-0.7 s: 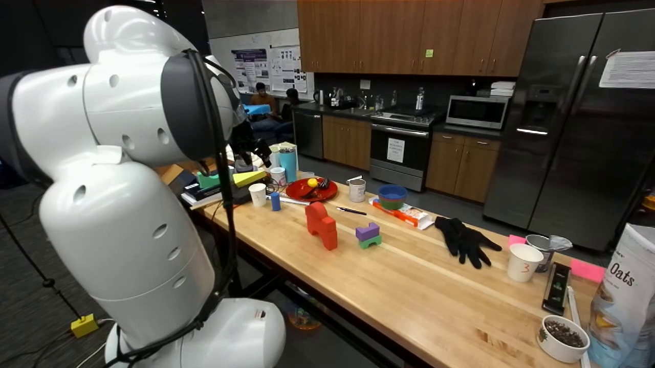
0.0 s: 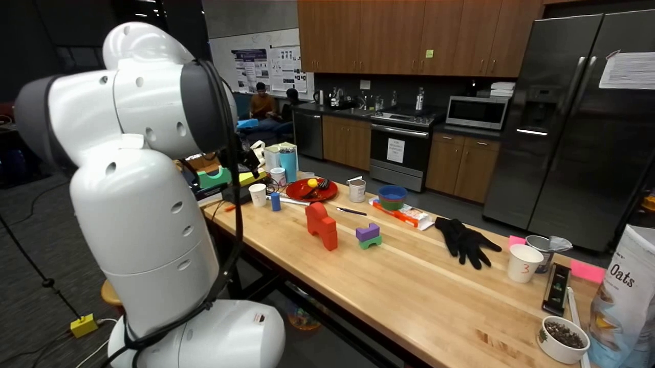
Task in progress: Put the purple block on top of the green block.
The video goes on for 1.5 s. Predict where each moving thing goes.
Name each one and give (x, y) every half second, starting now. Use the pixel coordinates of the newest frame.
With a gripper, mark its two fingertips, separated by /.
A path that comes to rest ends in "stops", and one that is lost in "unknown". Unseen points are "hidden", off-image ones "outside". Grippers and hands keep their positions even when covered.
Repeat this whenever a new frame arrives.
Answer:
gripper: (240, 176)/(259, 177) (220, 181)/(239, 177) (208, 185)/(227, 175) (205, 183)/(222, 170)

